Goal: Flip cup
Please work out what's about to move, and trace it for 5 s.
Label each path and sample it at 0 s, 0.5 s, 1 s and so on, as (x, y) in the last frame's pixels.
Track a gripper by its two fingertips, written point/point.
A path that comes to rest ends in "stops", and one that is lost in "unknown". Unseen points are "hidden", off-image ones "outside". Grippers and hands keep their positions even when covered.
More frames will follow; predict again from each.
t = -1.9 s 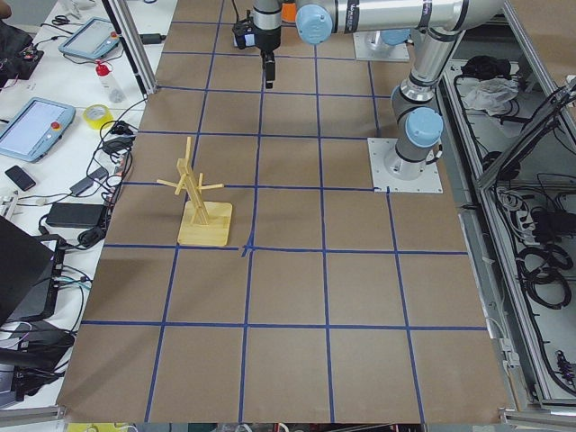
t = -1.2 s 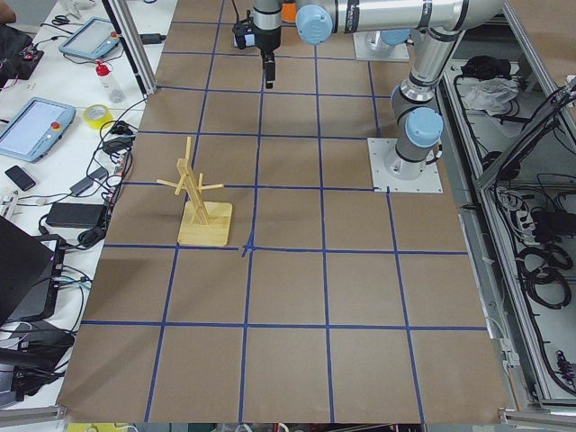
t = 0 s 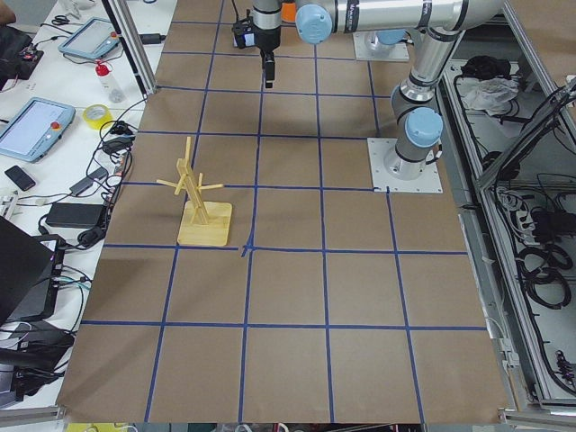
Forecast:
robot's right gripper: (253, 2)/outside (242, 22)/(243, 10) (236, 35)/(237, 23) (237, 38)/(238, 26) (238, 40)/(239, 28) (240, 42)/(240, 31) (238, 45)/(237, 33) (240, 47)/(239, 35) (239, 47)/(238, 38) (237, 43)/(236, 39) (238, 54)/(235, 49)

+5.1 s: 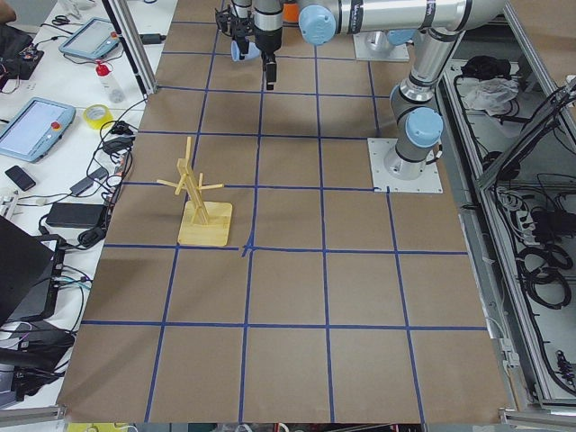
light blue cup: (245, 50) (255, 75) (258, 88) (258, 93) (257, 96) stops
robot's left gripper: (270, 91)/(266, 73) (268, 99)/(264, 81) (268, 101)/(265, 83) (269, 101)/(265, 83) (270, 101)/(266, 83) (271, 101)/(267, 83) (271, 100)/(267, 82) (270, 102)/(266, 83) (259, 106)/(257, 85) (254, 106)/(253, 84) (253, 108)/(252, 86)
robot's right gripper: (239, 58)/(236, 54) (256, 87)/(251, 83) (263, 99)/(256, 96) (262, 101)/(254, 100) (263, 105)/(255, 104) (263, 105)/(252, 103) (268, 102)/(247, 98) (266, 83)/(245, 78) (258, 44)/(240, 36) (268, 9)/outside outside

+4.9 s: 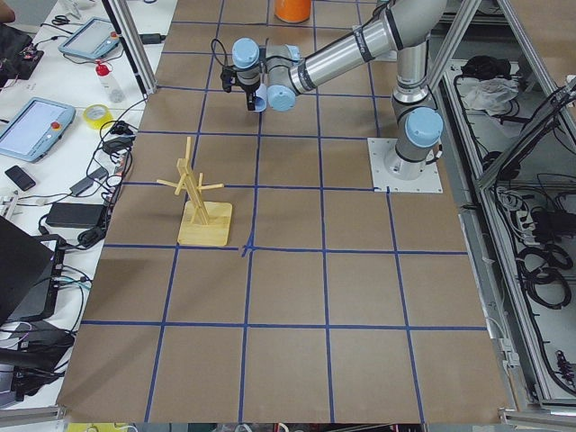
light blue cup: (257, 98) (257, 98) (257, 98) (256, 99) (251, 101) (237, 111) (221, 124) (208, 135) (213, 140) (218, 145) (220, 148)
robot's left gripper: (253, 108)/(252, 86) (253, 108)/(252, 87) (255, 104)/(254, 83) (255, 98)/(254, 88) (250, 98)/(250, 91) (228, 99)/(228, 98) (209, 111)/(210, 110) (209, 127)/(209, 126) (215, 137)/(216, 136) (217, 139)/(217, 137) (217, 139)/(218, 132)

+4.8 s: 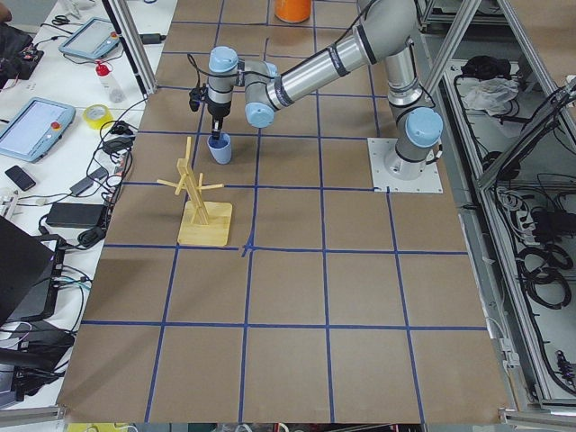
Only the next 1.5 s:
robot's left gripper: (216, 139)/(217, 137) (221, 131)/(224, 117) (243, 101)/(245, 84) (267, 85)/(267, 67)

